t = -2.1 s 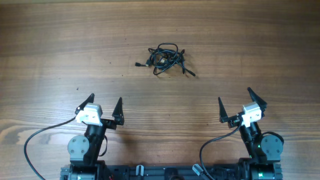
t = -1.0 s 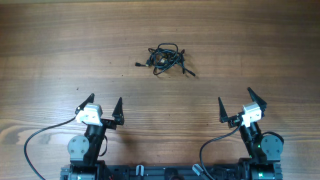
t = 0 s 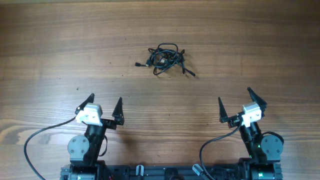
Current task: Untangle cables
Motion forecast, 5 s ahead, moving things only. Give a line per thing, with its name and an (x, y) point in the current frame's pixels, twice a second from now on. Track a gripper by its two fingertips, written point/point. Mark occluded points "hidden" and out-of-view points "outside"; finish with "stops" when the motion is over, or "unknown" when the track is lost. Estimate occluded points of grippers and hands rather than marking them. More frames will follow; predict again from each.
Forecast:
tangled black cable bundle: (166, 60) (166, 60) (166, 60) (166, 60) (166, 60) (166, 60) (166, 60) (166, 60) (166, 60) (166, 60) (168, 51)
robot's left gripper: (94, 94)/(120, 98) (92, 94)/(118, 97) (97, 94)/(122, 99) (105, 90)/(128, 93) (105, 36)/(128, 32) (108, 23)/(129, 16) (146, 44)/(161, 36) (161, 51)/(173, 46) (158, 53)/(170, 47) (160, 55)/(169, 52) (165, 51)/(165, 51)
robot's right gripper: (220, 98)/(247, 88) (220, 98)/(247, 89) (214, 100)/(238, 91) (207, 93)/(227, 82) (209, 74)/(226, 67) (209, 44)/(225, 46) (210, 45)/(228, 49) (212, 46)/(231, 50) (213, 47)/(233, 51) stops

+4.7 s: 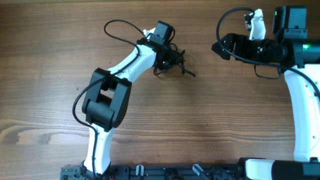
tangled black cable bundle: (166, 60) (170, 46) (167, 49) (165, 52) (163, 55) (157, 65) (148, 67) (149, 63) (153, 58) (157, 59) (150, 68)
robot's left gripper: (161, 56)/(167, 53) (163, 38)/(163, 38) (160, 42)/(160, 42) (162, 42)/(162, 42) (147, 36)/(147, 36) (146, 54)/(146, 54) (143, 54)/(144, 54) (149, 56)/(149, 56) (147, 45)/(147, 45) (153, 44)/(153, 44) (140, 65)/(148, 58)
robot's right gripper: (213, 47)/(233, 52) (208, 48)/(229, 51) (175, 52)/(195, 50) (179, 52)/(183, 53) (182, 54)/(184, 54) (175, 58)/(179, 58) (172, 57)/(184, 59) (169, 58)/(181, 57) (172, 61)/(183, 60) (173, 60)/(185, 59) (191, 61)/(204, 63)

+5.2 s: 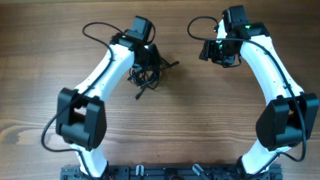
tangled black cable bundle: (147, 73) (147, 75) (154, 70) (162, 69) (160, 73) (157, 70) (152, 53) (146, 51) (149, 56) (155, 59) (149, 57)
robot's left gripper: (151, 65)/(160, 61) (153, 71)/(153, 70) (159, 65)/(160, 65) (166, 61)/(166, 60) (163, 73)/(163, 72) (161, 71)/(161, 71) (152, 50)/(153, 50) (129, 41)/(130, 41) (143, 51)/(143, 50) (149, 53)/(149, 52) (147, 56)/(146, 56)
robot's right gripper: (200, 57)/(213, 61) (192, 55)/(203, 57) (165, 59)/(174, 56) (164, 42)/(175, 37) (160, 57)/(167, 44) (180, 32)/(180, 32) (216, 37)/(216, 37) (228, 57)/(229, 58) (188, 47)/(199, 45) (167, 56)/(178, 53) (160, 67)/(170, 66)

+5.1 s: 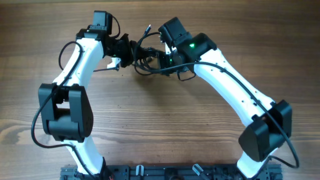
tangled black cable bundle: (147, 57) (146, 60) (143, 70) (143, 68) (162, 52) (160, 39) (168, 60) (171, 54) (174, 52) (175, 62) (175, 73)
robot's left gripper: (147, 56)/(147, 55) (148, 55)/(148, 54) (134, 71)/(134, 70) (146, 55)/(146, 55) (155, 45)/(155, 44) (155, 34)/(155, 34) (167, 54)/(168, 54) (156, 49)/(156, 48) (131, 43)/(131, 43) (147, 74)/(152, 71) (130, 50)/(145, 43)
robot's right gripper: (160, 67)/(170, 66) (160, 68)/(162, 68) (167, 63)/(169, 63) (186, 55)/(194, 55) (172, 61)/(186, 59) (169, 48)/(182, 46) (171, 51)/(181, 51) (200, 59)/(201, 59) (225, 54)/(225, 54) (227, 47)/(239, 52) (221, 37)/(234, 41)

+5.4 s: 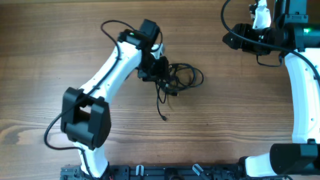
tangled black cable bundle: (175, 82) (164, 65) (159, 60) (154, 62) (154, 64) (214, 45) (178, 82) (179, 86) (183, 80) (183, 80) (185, 78)
robot's left gripper: (158, 79)/(169, 78) (161, 52)/(161, 52) (152, 33)/(152, 33) (152, 33)/(152, 33) (142, 38)/(142, 38) (96, 50)/(96, 50) (117, 54)/(125, 50) (120, 54)/(128, 49) (138, 51)/(147, 48) (184, 74)/(193, 75) (192, 74)/(200, 77)
robot's right gripper: (224, 39)/(237, 43) (214, 40)/(225, 41) (188, 38)/(201, 42) (163, 39)/(172, 45) (172, 49)/(172, 49) (278, 31)/(278, 31) (201, 47)/(201, 47) (146, 59)/(167, 60) (189, 41)/(210, 49) (231, 36)/(252, 48) (231, 37)/(252, 48)

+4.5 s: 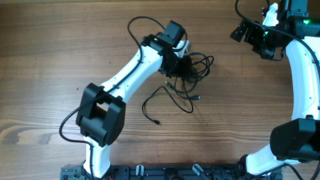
tangled black cable bundle: (183, 80) (185, 78) (184, 66) (181, 52) (176, 50) (174, 54) (178, 65) (180, 66) (181, 64) (181, 64) (162, 50)
robot's left gripper: (184, 74)/(193, 75) (192, 74)/(200, 77) (169, 71)/(179, 70) (172, 57)/(172, 57) (159, 44)/(159, 44) (158, 43)/(158, 43) (128, 56)/(128, 56) (133, 55)/(143, 49) (164, 52)/(168, 50) (169, 55)/(172, 55) (160, 30)/(160, 30)
robot's right gripper: (231, 36)/(252, 48) (231, 37)/(252, 48) (223, 34)/(244, 44) (216, 36)/(230, 41) (178, 35)/(189, 38) (188, 40)/(189, 40) (205, 48)/(206, 48) (185, 56)/(195, 57) (213, 46)/(226, 50) (212, 47)/(226, 50) (183, 46)/(194, 47)

